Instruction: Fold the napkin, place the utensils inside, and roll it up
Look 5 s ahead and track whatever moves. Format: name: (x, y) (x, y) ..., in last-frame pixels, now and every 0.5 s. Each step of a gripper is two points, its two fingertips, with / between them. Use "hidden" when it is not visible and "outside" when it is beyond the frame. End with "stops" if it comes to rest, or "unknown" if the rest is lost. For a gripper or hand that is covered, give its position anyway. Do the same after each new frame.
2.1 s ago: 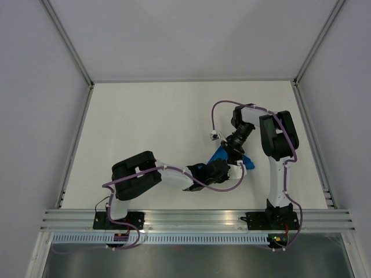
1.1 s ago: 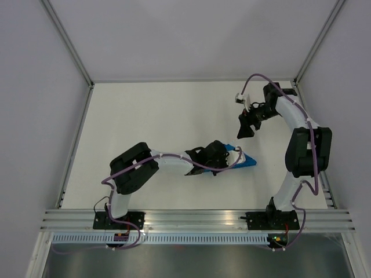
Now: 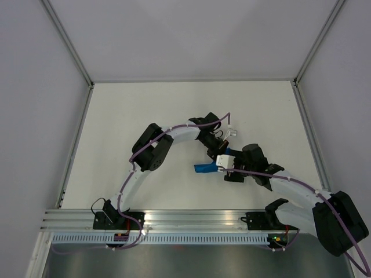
robot's left gripper: (224, 168)/(224, 168) (222, 167)/(224, 169) (206, 143)/(210, 145) (193, 138)/(199, 140) (221, 157)/(225, 165) (224, 164)/(227, 173) (227, 167)/(227, 169) (228, 166)/(228, 168) (228, 163)/(228, 165) (226, 161)/(227, 162) (223, 165)/(224, 166)
robot's right gripper: (230, 173)/(232, 157) (229, 168)/(229, 164) (229, 168)/(228, 164) (229, 165)/(229, 163) (231, 167)/(230, 165) (232, 168)/(231, 167) (232, 170)/(231, 166) (233, 164)/(232, 155) (245, 143)/(249, 132) (247, 160)/(252, 144) (232, 172)/(234, 155)

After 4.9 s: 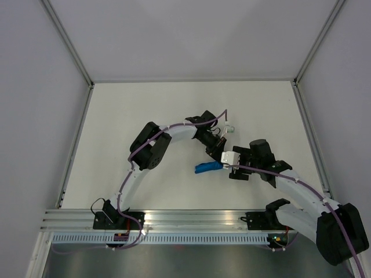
blue napkin: (222, 164) (219, 168) (217, 167) (216, 160) (213, 144) (206, 132) (200, 128) (197, 127) (196, 128) (198, 130) (201, 130)
robot's left gripper: (223, 165)/(224, 165) (220, 170)/(221, 170) (217, 167)/(219, 168) (202, 132)/(204, 133) (190, 126)/(193, 126) (188, 129)/(191, 129) (190, 128)/(193, 128) stops
robot's right gripper: (233, 172)/(236, 154) (227, 172)/(227, 158) (226, 168)/(225, 163) (223, 165)/(224, 161) (217, 149)/(219, 146) (207, 137)/(210, 136) (198, 133)/(201, 133) (193, 133)/(198, 133) (192, 134)/(197, 135) (196, 136)/(200, 137) (200, 138)/(202, 138)

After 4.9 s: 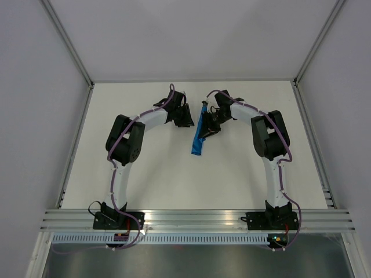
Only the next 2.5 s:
robot's left gripper: (190, 126)/(194, 125) (190, 126)/(193, 125) (190, 125)/(194, 125) (190, 119)/(194, 118) (176, 121)/(182, 120) (170, 127)/(175, 127)
robot's right gripper: (200, 137)/(202, 138) (200, 137)/(206, 137) (202, 134)/(207, 133) (208, 127)/(215, 126) (242, 105)/(251, 104) (256, 112)/(266, 110)

